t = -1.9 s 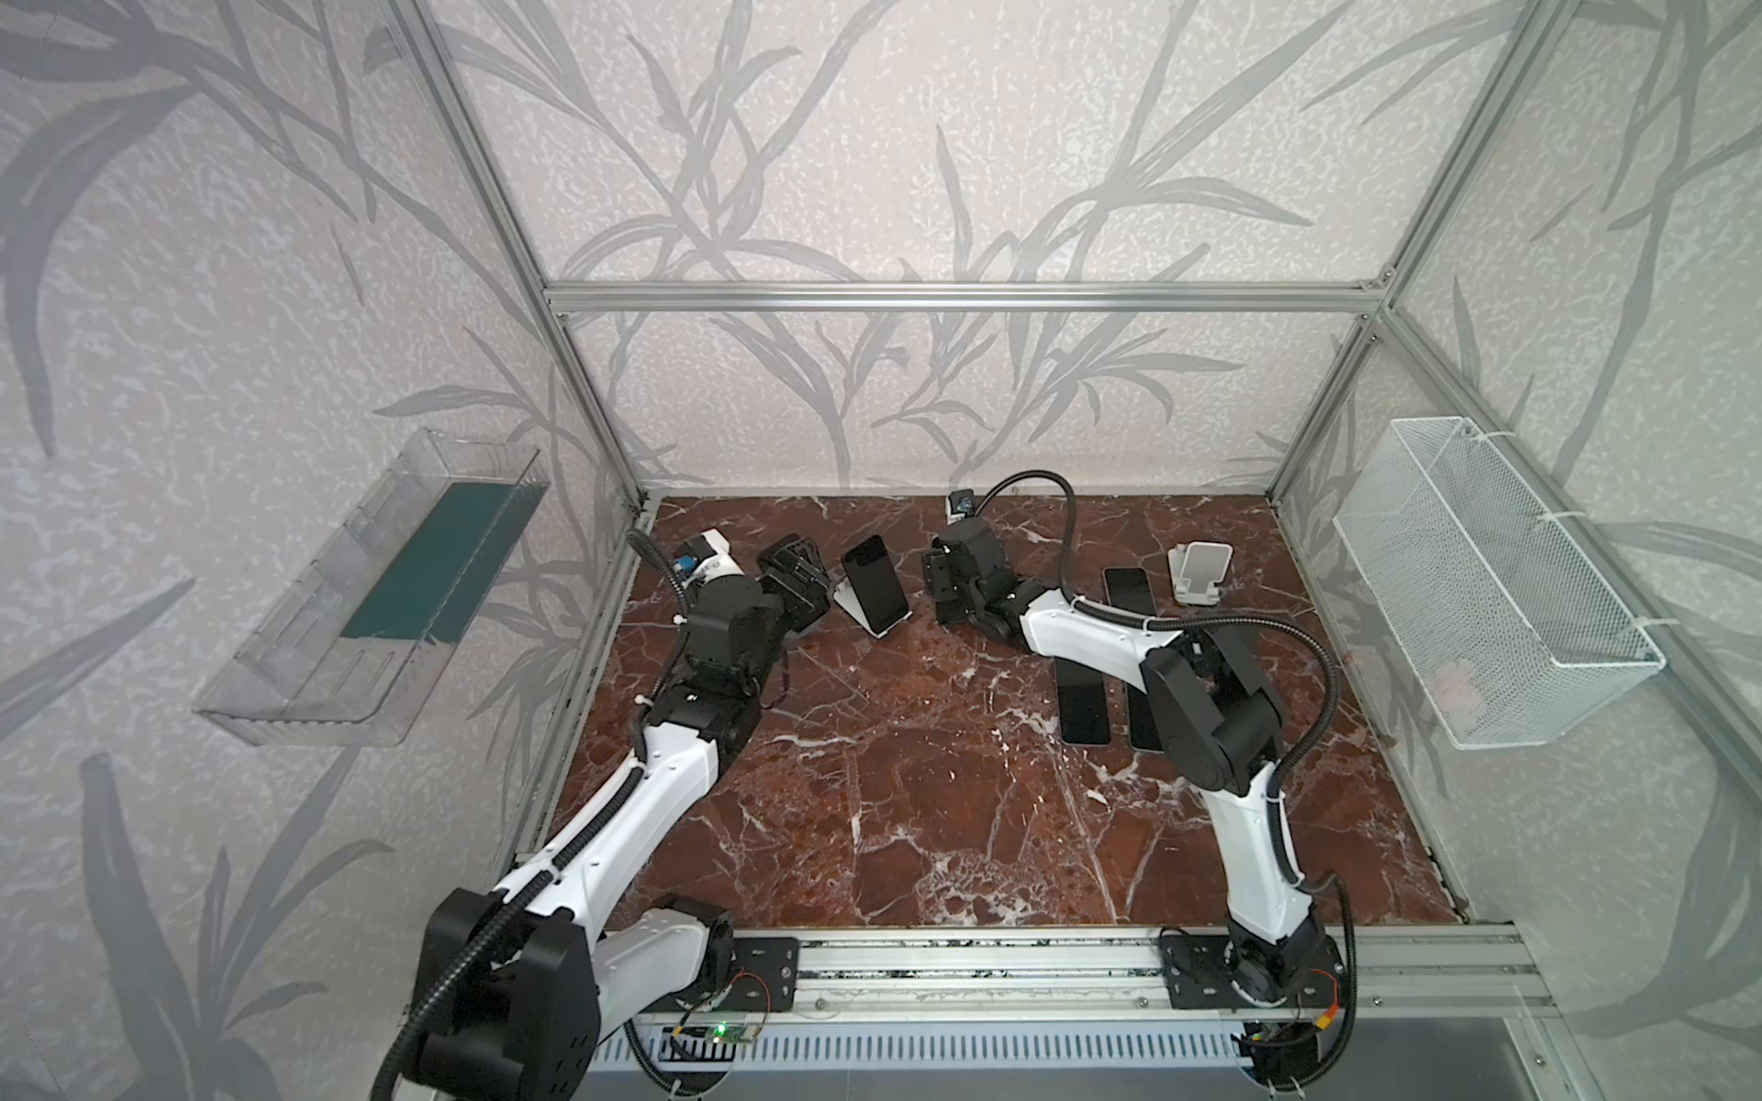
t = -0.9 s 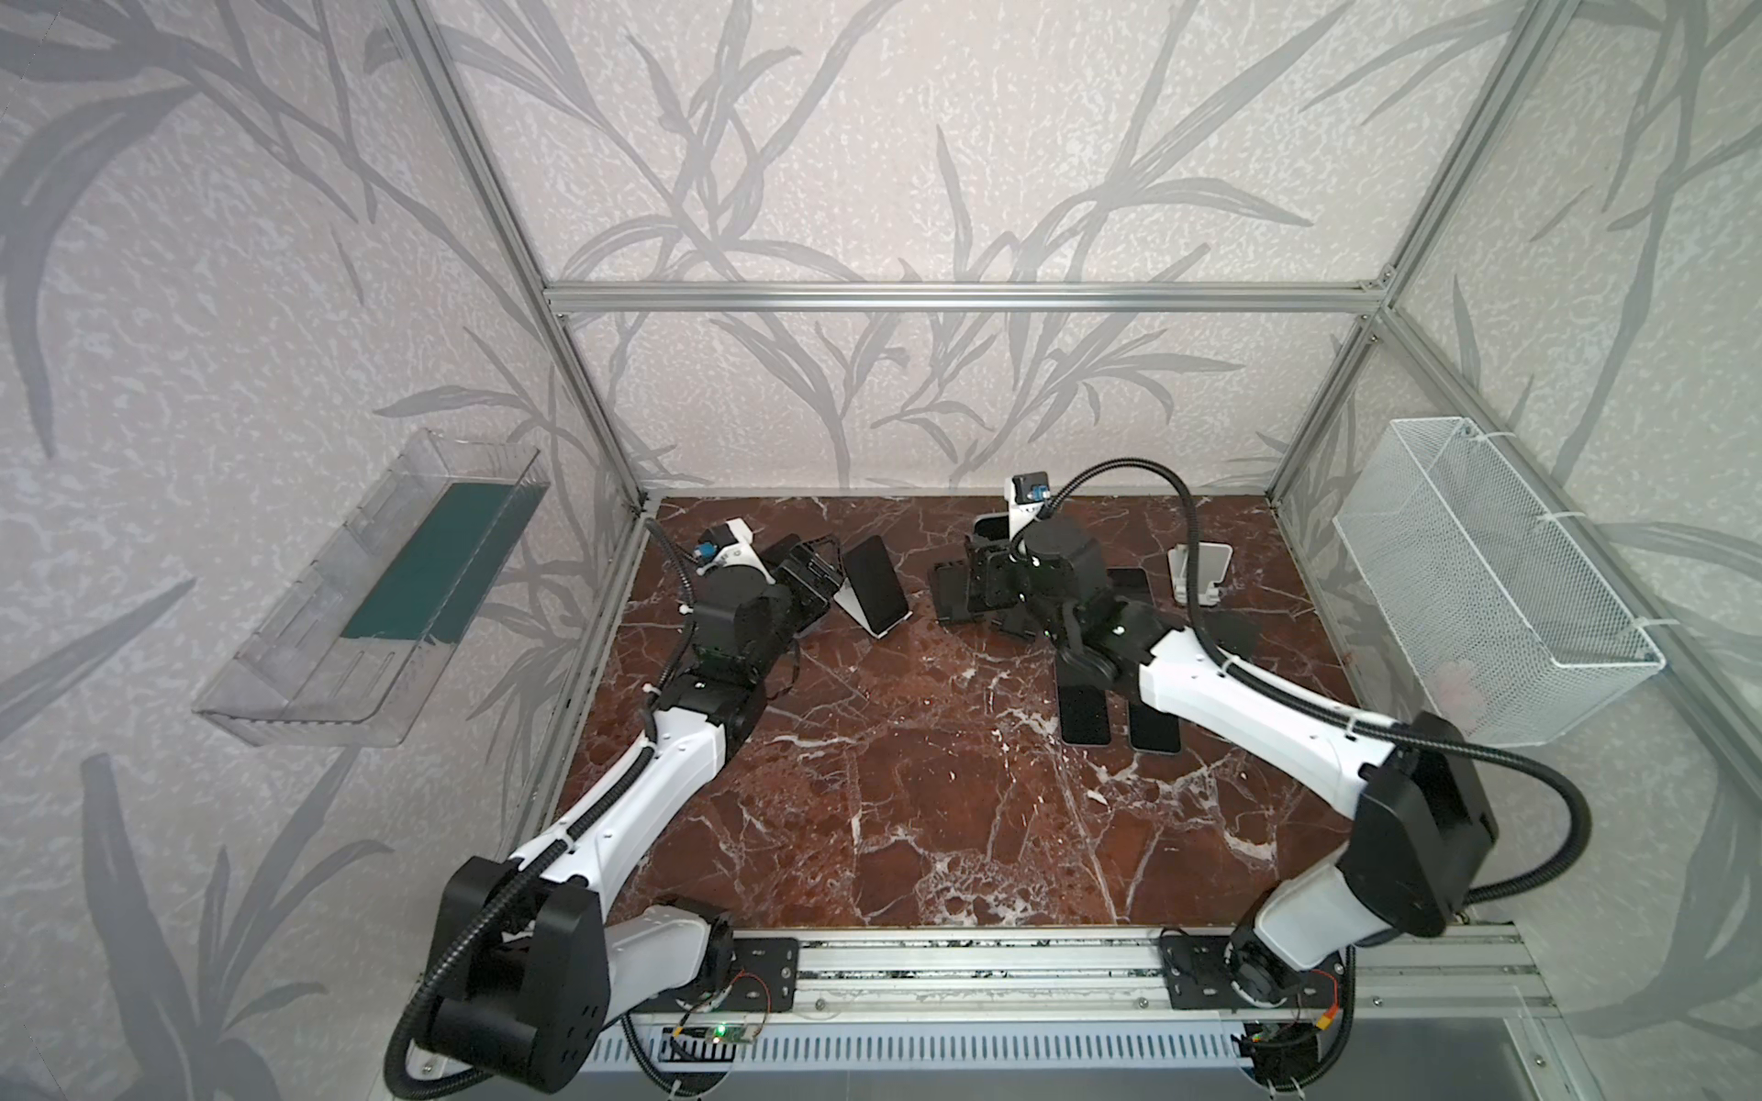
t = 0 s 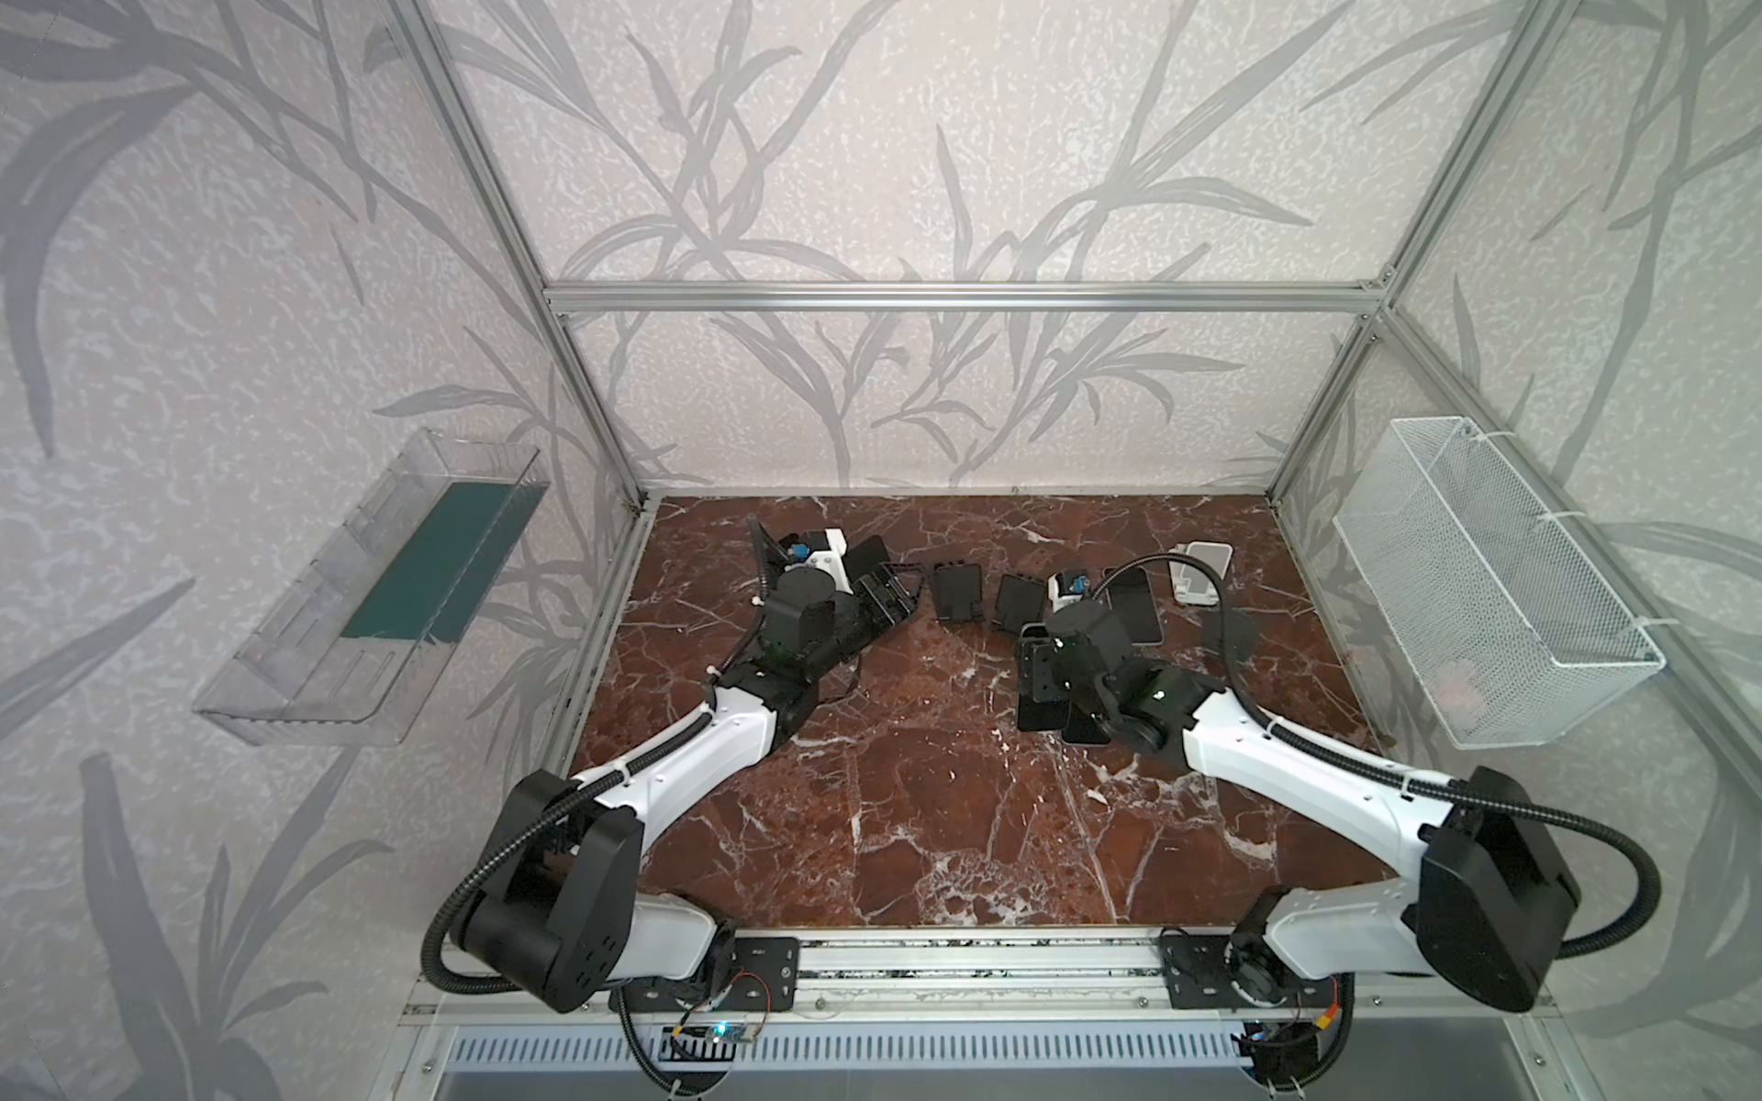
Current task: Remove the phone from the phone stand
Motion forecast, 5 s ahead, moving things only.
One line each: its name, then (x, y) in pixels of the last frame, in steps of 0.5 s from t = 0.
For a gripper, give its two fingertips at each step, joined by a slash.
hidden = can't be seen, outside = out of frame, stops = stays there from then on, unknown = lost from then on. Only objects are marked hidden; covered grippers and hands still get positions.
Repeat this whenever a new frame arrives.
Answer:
black smartphone: (1043, 677) (1031, 677) (1024, 689) (1024, 711) stops
robot's right gripper: (1016, 648)/(1067, 643) (1005, 654)/(1055, 648) (992, 658)/(1039, 655) (996, 679)/(1042, 676) (994, 686)/(1040, 685) (1002, 690)/(1048, 690) (998, 685)/(1044, 688) (995, 683)/(1041, 686) (993, 685)/(1040, 686) (989, 685)/(1039, 686) (991, 643)/(1044, 639)

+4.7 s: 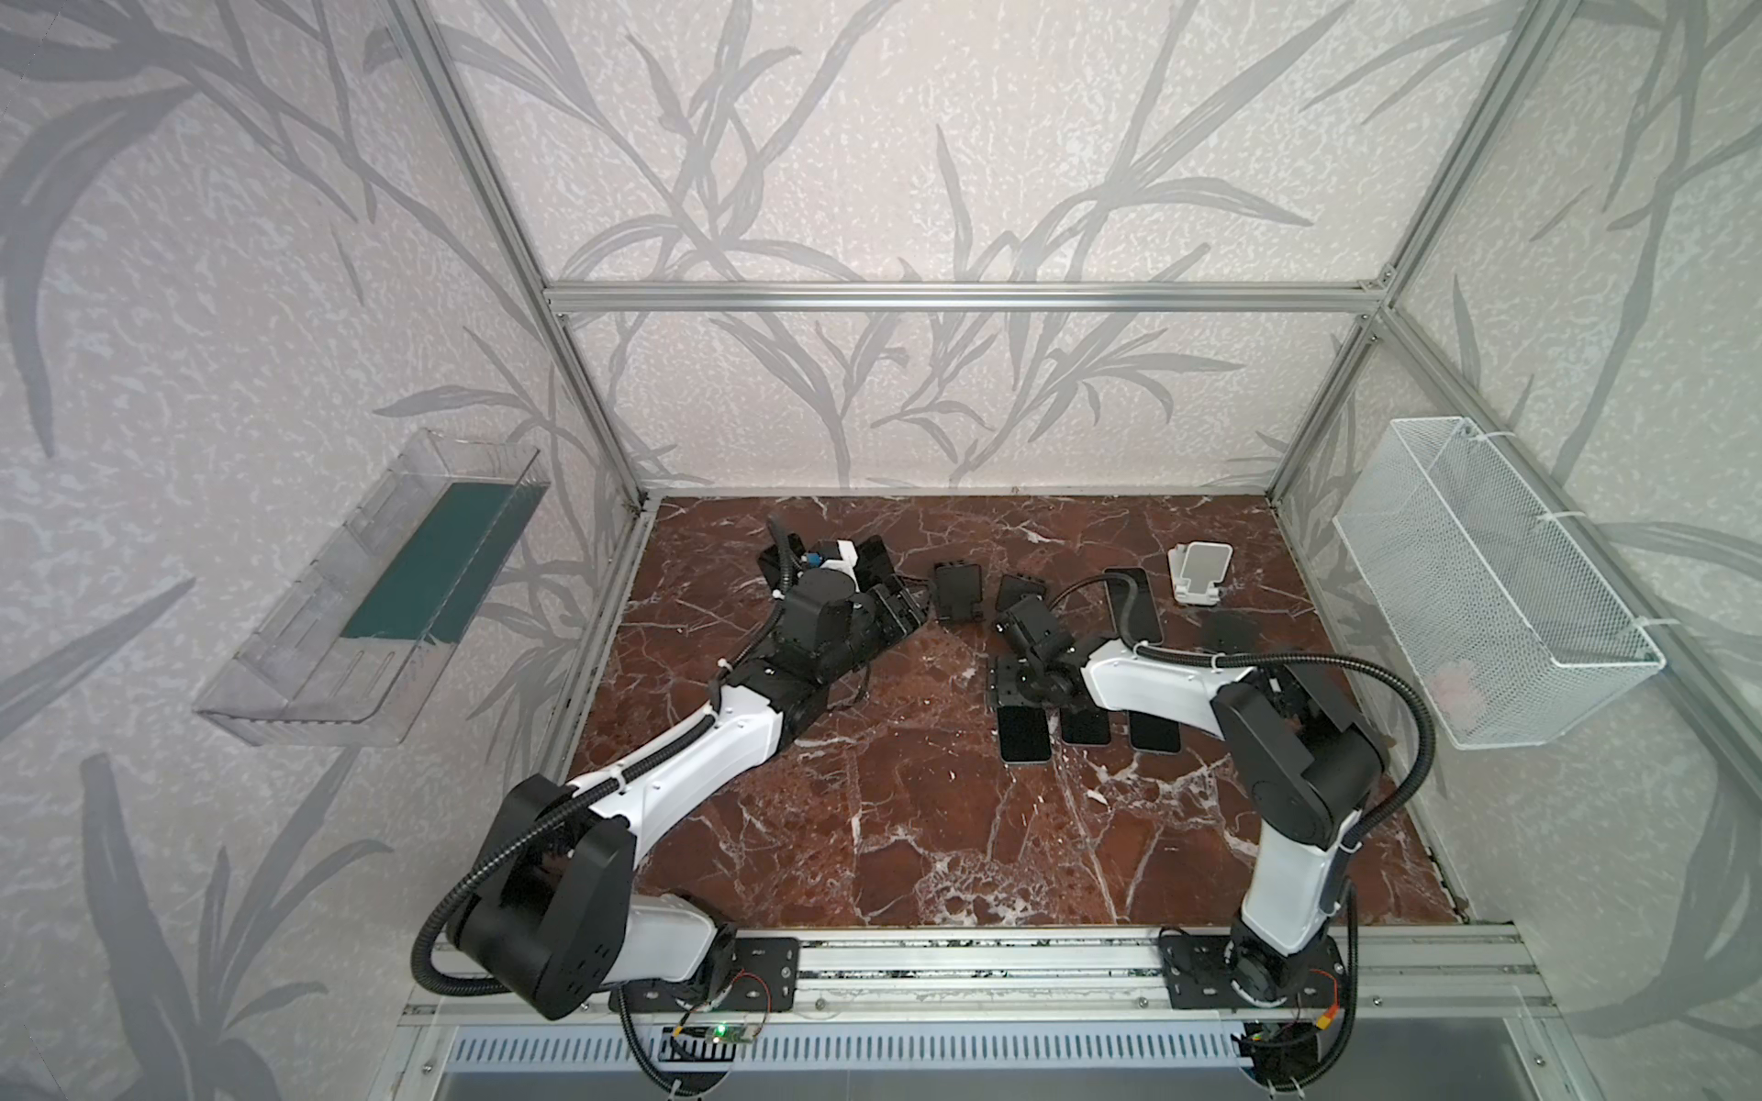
robot's left gripper: (900, 610)/(932, 585) (854, 575)/(891, 552) (777, 560)/(826, 530) (755, 574)/(810, 537) (776, 537)/(831, 503) (775, 568)/(832, 534) (733, 582)/(789, 534) (730, 604)/(782, 551) (729, 595)/(778, 542) stops
robot's right gripper: (990, 684)/(1039, 686) (999, 588)/(1058, 580) (979, 609)/(1037, 587) (1045, 623)/(1086, 623) (1041, 639)/(1083, 643) (997, 642)/(1035, 650) (930, 614)/(975, 592) (875, 585)/(923, 556) (851, 575)/(898, 544) (844, 569)/(892, 538) (833, 562)/(880, 532)

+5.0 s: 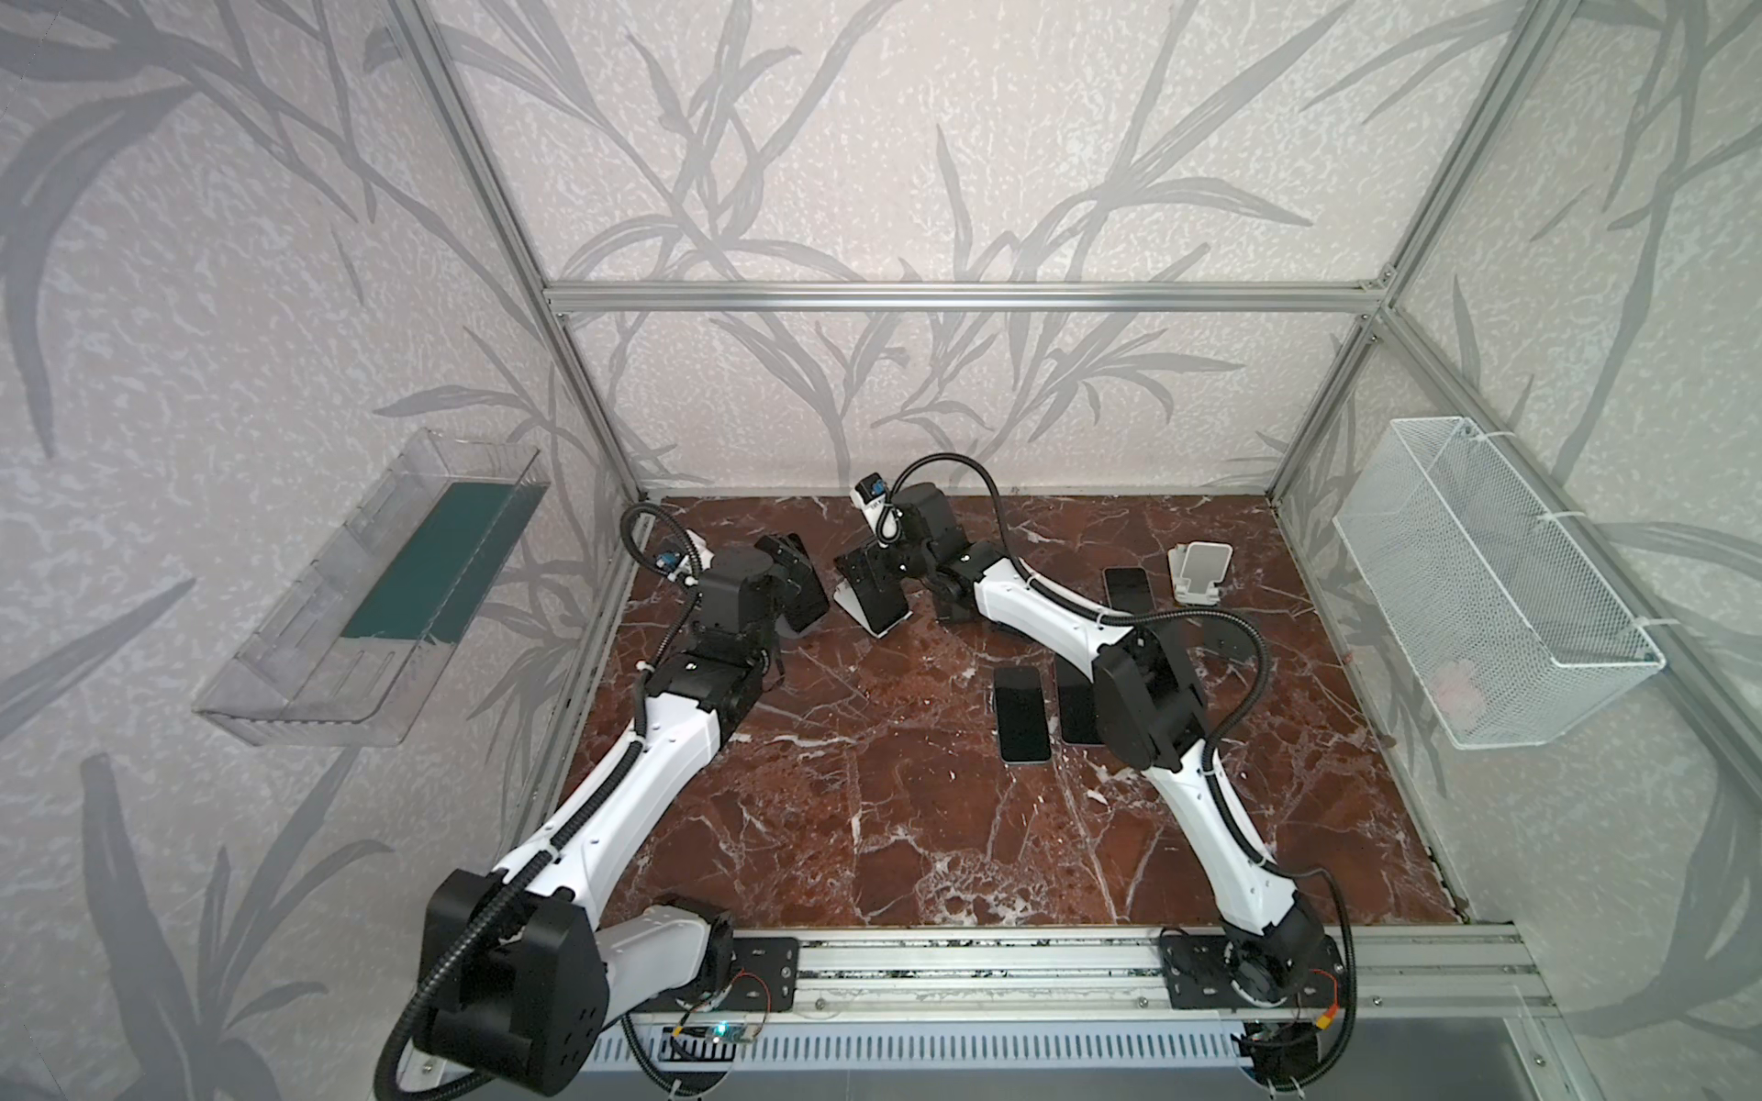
black smartphone: (876, 584) (876, 584) (876, 581) (878, 564) (928, 585) (1024, 635) (1104, 689) (1086, 712) (1029, 724) (973, 726) (953, 718)
robot's left gripper: (739, 589)/(780, 537) (746, 581)/(782, 533) (763, 577)/(798, 531) (776, 567)/(810, 525) (792, 561)/(823, 523) (811, 565)/(843, 528) (850, 584)/(879, 550) (853, 583)/(884, 553) (815, 566)/(847, 534) stops
robot's right gripper: (833, 562)/(880, 532) (839, 572)/(877, 548) (846, 578)/(881, 555) (847, 555)/(885, 533) (892, 579)/(934, 559) (990, 622)/(1037, 600) (1081, 671)/(1134, 656) (1070, 695)/(1122, 688) (989, 709)/(1041, 700) (927, 705)/(979, 701) (923, 711)/(973, 706)

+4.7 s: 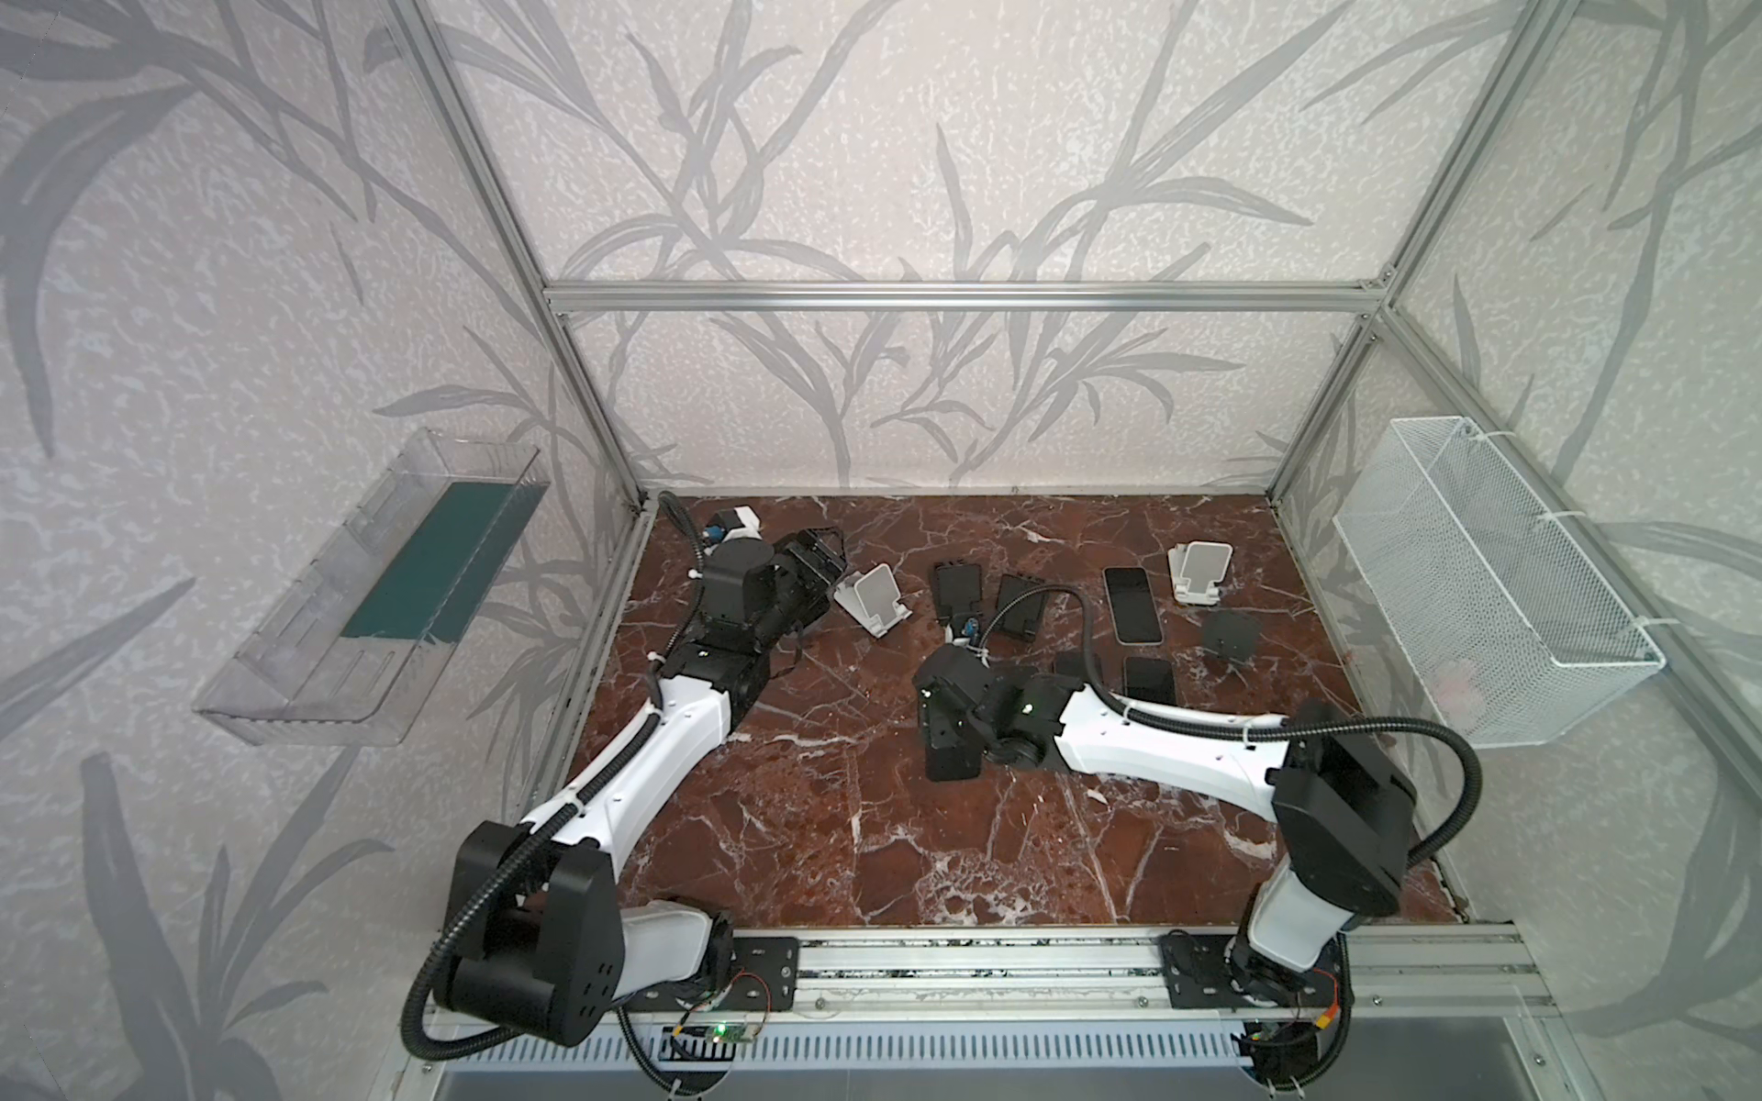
robot's left gripper: (808, 565)/(839, 532) (809, 567)/(840, 533) (813, 566)/(843, 533) (810, 564)/(837, 529) (815, 560)/(838, 527) (819, 562)/(841, 531) (821, 563)/(843, 532) (816, 568)/(841, 536) (799, 577)/(841, 537) (775, 571)/(819, 534) (730, 566)/(791, 526)
robot's right gripper: (922, 706)/(973, 701) (927, 695)/(976, 692) (924, 686)/(972, 684) (929, 687)/(976, 687) (933, 695)/(981, 696) (931, 693)/(981, 693) (926, 693)/(979, 690) (915, 669)/(975, 645) (991, 736)/(1052, 701) (1050, 691)/(1117, 671) (1083, 701)/(1156, 687)

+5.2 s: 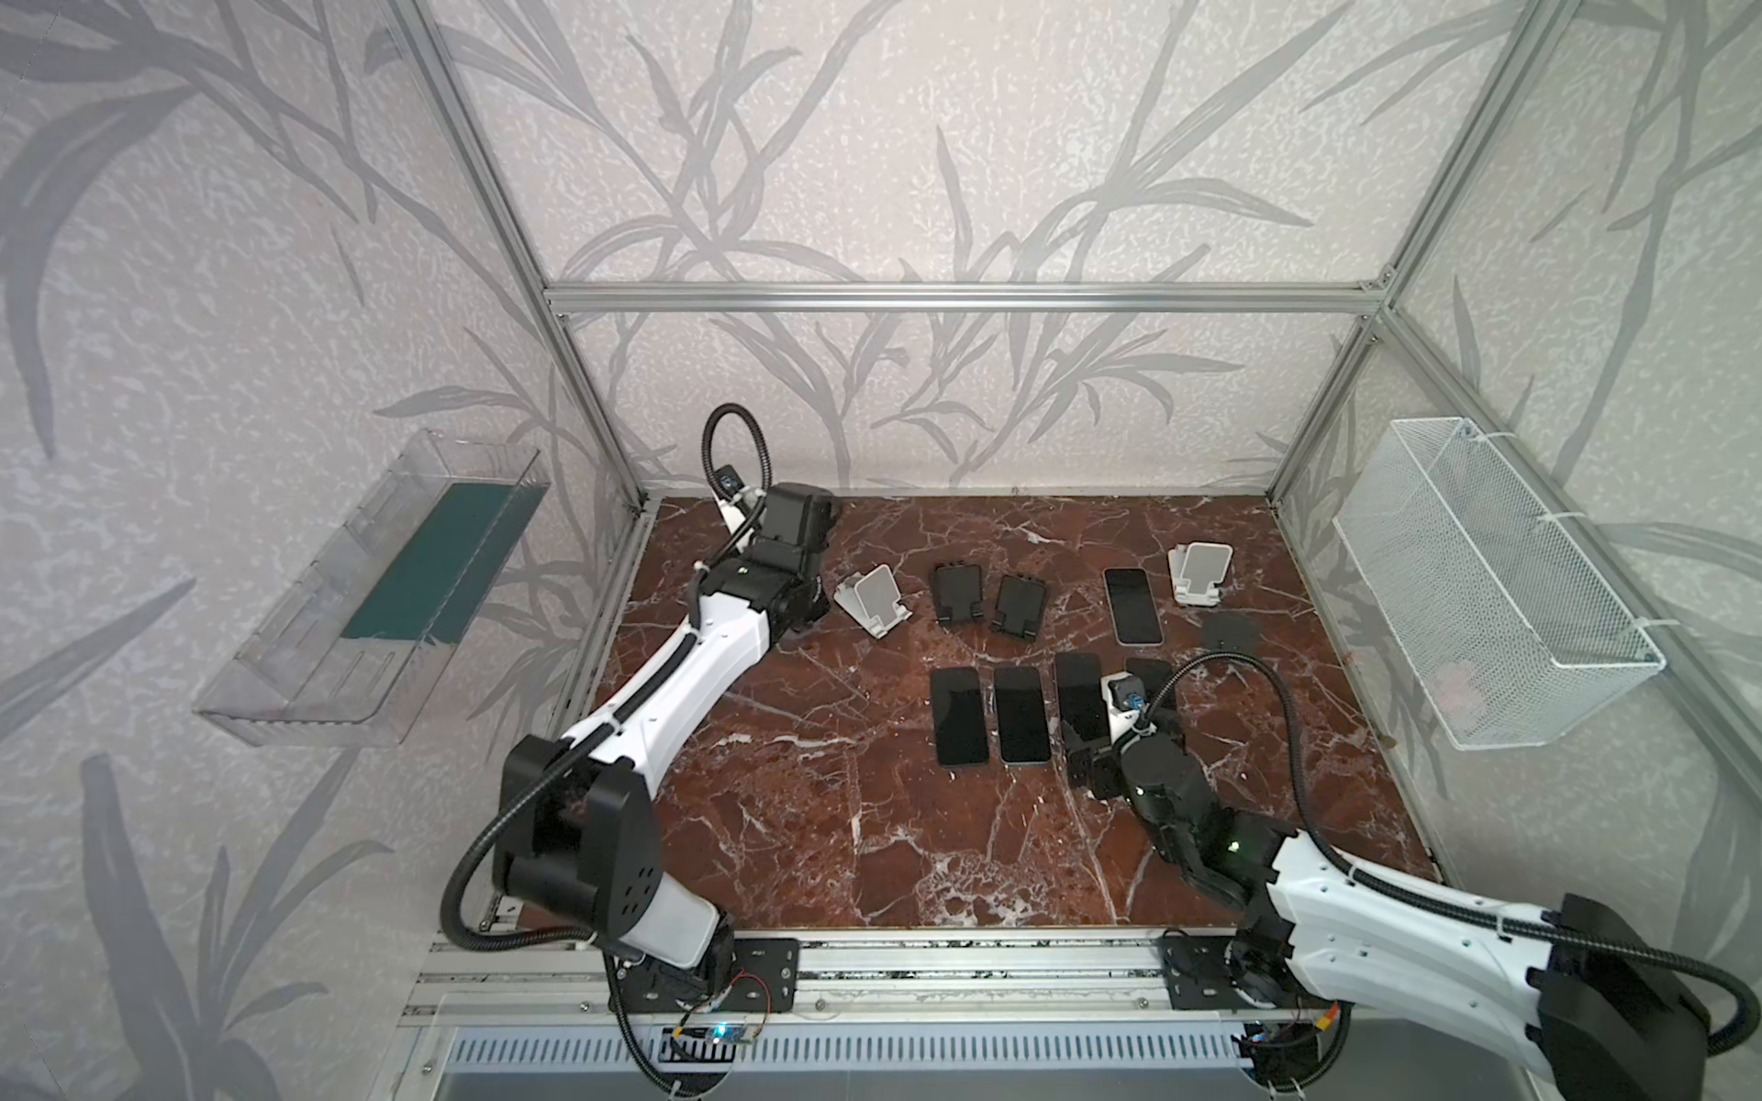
robot's left gripper: (726, 553)/(787, 518) (768, 530)/(821, 501) (772, 579)/(825, 555) (770, 579)/(822, 552) (761, 581)/(813, 553) (763, 574)/(814, 546) (760, 576)/(811, 548) (764, 581)/(809, 556) (768, 585)/(803, 566) (765, 580)/(803, 562) (786, 568)/(831, 557)

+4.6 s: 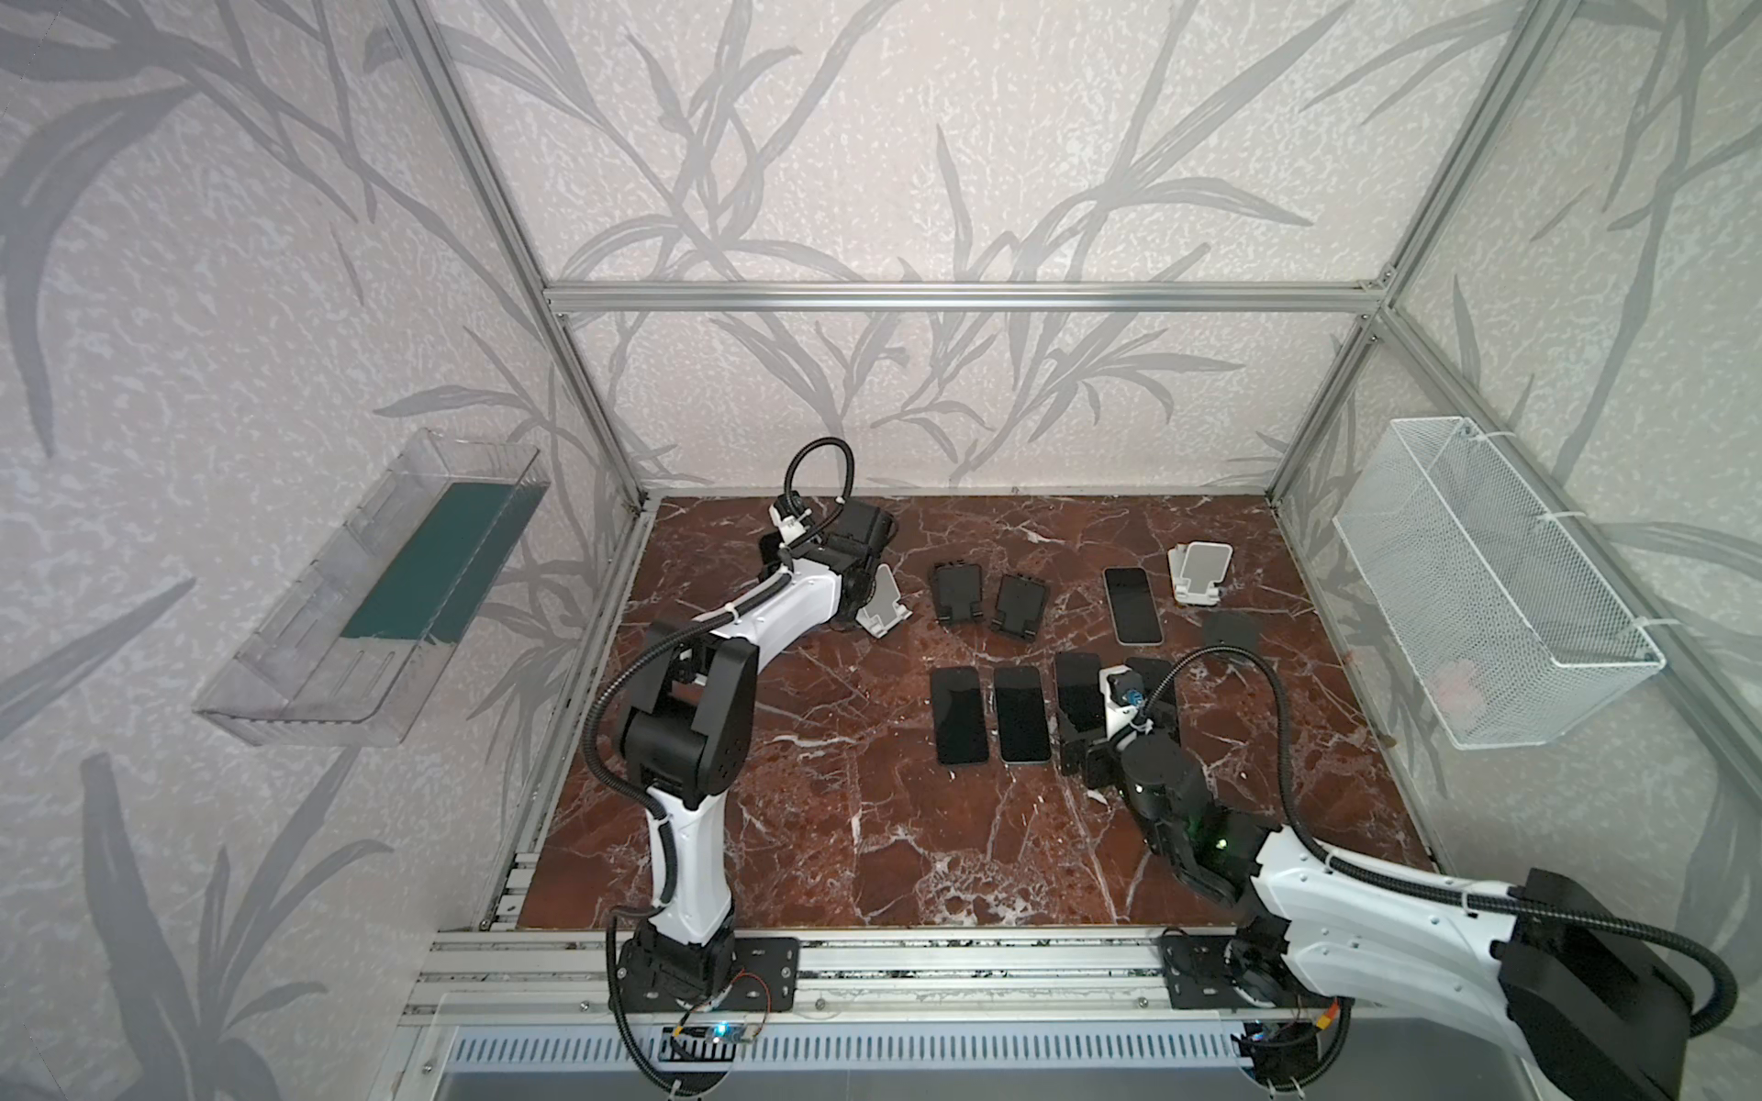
black smartphone: (793, 570) (825, 611) (856, 652) (868, 692) (880, 716) (890, 717) stops
robot's left gripper: (767, 577)/(807, 560) (798, 573)/(846, 565) (830, 640)/(879, 642) (848, 707)/(895, 710) (860, 710)/(906, 712) (870, 711)/(916, 709) stops

